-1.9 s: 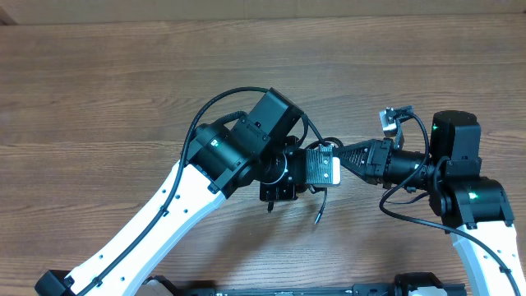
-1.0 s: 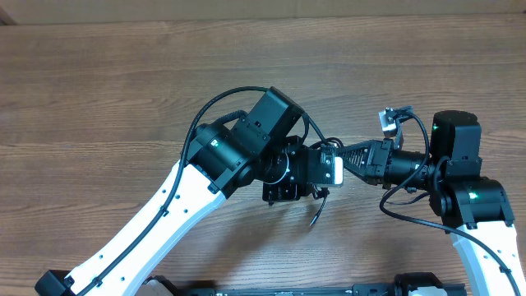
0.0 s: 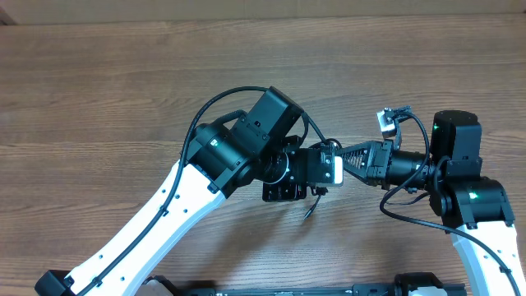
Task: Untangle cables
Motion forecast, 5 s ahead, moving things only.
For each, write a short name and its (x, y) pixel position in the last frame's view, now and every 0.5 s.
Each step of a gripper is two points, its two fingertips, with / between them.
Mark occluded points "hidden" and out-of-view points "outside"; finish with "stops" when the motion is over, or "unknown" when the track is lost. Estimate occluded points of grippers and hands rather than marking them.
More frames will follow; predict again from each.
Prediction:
tangled black cable bundle: (316, 170) (307, 168) (298, 153) (315, 160) stops
robot's left gripper: (314, 182)/(314, 183) (309, 164)/(309, 164) (311, 147)/(311, 147) (322, 154)/(322, 155) (328, 160)/(328, 160) (328, 160)/(328, 160) (329, 159)/(329, 160) (330, 155)/(334, 164) (328, 156)/(332, 167) (327, 160)/(327, 160) (327, 160)/(328, 161)
robot's right gripper: (331, 157)/(331, 157) (329, 149)/(340, 159) (329, 149)/(340, 159) (331, 148)/(339, 156) (335, 149)/(336, 150) stops

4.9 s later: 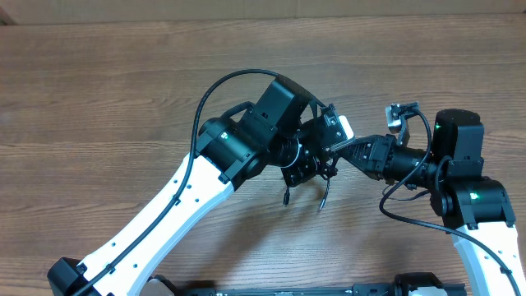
tangled black cable bundle: (318, 160) (311, 169) (315, 164) (320, 159) (321, 158) (319, 161) (323, 162) (323, 155) (317, 155) (305, 156) (239, 144)
robot's left gripper: (327, 160)/(327, 160) (330, 155)/(330, 156) (329, 152)/(330, 153) (314, 152)/(324, 173) (307, 152)/(317, 173) (311, 160)/(313, 164) (312, 162)/(312, 162) (314, 147)/(314, 147) (294, 146)/(294, 147) (264, 147)/(265, 147) (237, 133)/(237, 133)
robot's right gripper: (337, 148)/(337, 148) (341, 149)/(341, 149) (342, 148)/(342, 148) (343, 147)/(343, 147) (337, 147)/(337, 147) (334, 148)/(334, 148) (334, 148)/(334, 148) (343, 152)/(343, 152) (347, 152)/(347, 152) (338, 150)/(338, 150) (329, 153)/(329, 153)

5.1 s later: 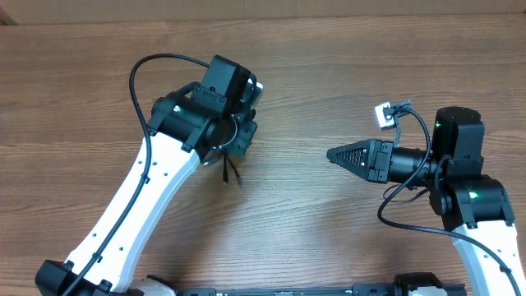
tangled black cable bundle: (224, 141) (283, 137) (322, 150) (338, 154) (342, 154) (341, 155) (328, 155) (316, 155) (311, 149) (308, 132) (302, 114)
robot's left gripper: (237, 132)/(238, 132) (278, 124)/(278, 124) (328, 146)/(328, 146) (336, 148)/(336, 149) (344, 152)/(344, 152) (340, 153)/(340, 153) (300, 148)/(300, 148) (273, 135)/(273, 135) (271, 118)/(271, 118) (266, 77)/(266, 77) (266, 61)/(266, 61)
robot's right gripper: (329, 154)/(329, 154) (327, 151)/(337, 154) (329, 149)/(340, 153) (334, 147)/(345, 152) (337, 147)/(343, 150) (340, 149)/(340, 149) (332, 149)/(332, 149) (333, 156)/(333, 156) (333, 164)/(333, 164) (334, 164)/(334, 164) (338, 158)/(339, 159)

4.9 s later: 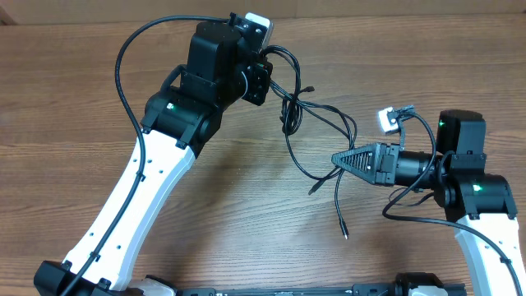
tangled black cable bundle: (306, 119) (288, 93) (285, 102) (306, 114) (328, 125) (340, 132) (349, 138) (350, 139) (331, 139) (302, 139) (294, 137)
robot's left gripper: (263, 60)/(264, 60) (274, 74)/(274, 74) (281, 88)/(281, 88) (307, 95)/(308, 95) (330, 109)/(330, 109) (353, 125)/(353, 125) (357, 129)/(357, 129) (356, 129)/(357, 129) (334, 129)/(334, 129) (281, 128)/(281, 128) (278, 126)/(278, 126)
robot's right gripper: (335, 159)/(335, 159) (341, 152)/(360, 161) (341, 145)/(362, 165) (343, 140)/(360, 166) (343, 139)/(360, 165) (347, 144)/(357, 160) (352, 150)/(355, 154) (353, 152)/(353, 152) (354, 149)/(354, 149) (364, 143)/(364, 143) (365, 141)/(376, 161)

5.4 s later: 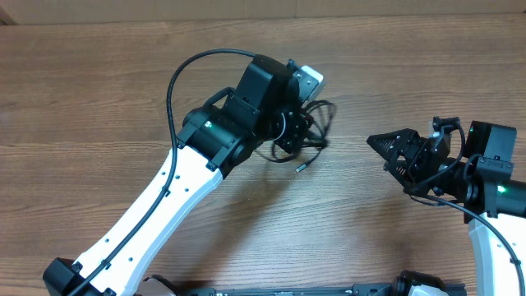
tangled black cable bundle: (305, 134) (319, 143) (333, 151) (348, 160) (345, 163) (341, 166) (338, 164) (337, 160) (338, 160) (339, 161) (342, 162)
robot's left gripper: (310, 118)/(310, 118) (336, 120)/(336, 120) (348, 132)/(348, 132) (355, 142)/(355, 142) (336, 128)/(354, 152) (297, 122)/(331, 150) (317, 155)/(329, 191) (333, 161)/(332, 200) (348, 150)/(342, 196) (353, 146)/(345, 195) (362, 162)/(356, 194)
robot's right gripper: (369, 142)/(385, 163) (365, 153)/(388, 162) (361, 160)/(386, 156) (372, 153)/(372, 153) (371, 158)/(371, 158) (377, 159)/(377, 159) (365, 152)/(365, 152) (360, 152)/(360, 152) (361, 150)/(361, 150) stops

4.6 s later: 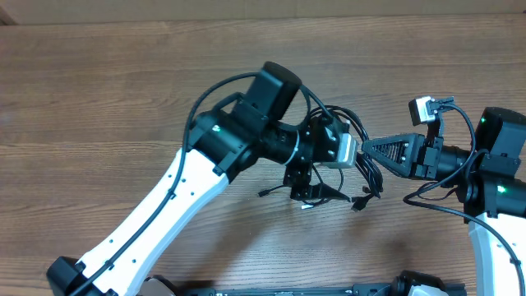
tangled black cable bundle: (339, 161) (343, 163) (339, 175) (317, 183) (313, 183) (310, 184) (307, 185) (308, 185) (315, 186) (311, 185) (309, 186)
robot's left gripper: (357, 149)/(348, 198) (362, 166)/(357, 191) (360, 177)/(360, 177) (340, 170)/(340, 170) (330, 159)/(330, 159) (339, 172)/(340, 172) (345, 176)/(345, 176) (363, 165)/(363, 165) (379, 173)/(379, 173) (357, 163)/(357, 163) (356, 178)/(356, 178)
robot's right gripper: (362, 147)/(362, 147) (362, 146)/(362, 146) (363, 143)/(361, 145) (366, 138)/(379, 156) (365, 150)/(384, 163) (361, 158)/(380, 162) (361, 158)/(380, 161) (361, 158)/(380, 162) (361, 159)/(379, 163) (361, 159)/(379, 163) (359, 158)/(374, 160)

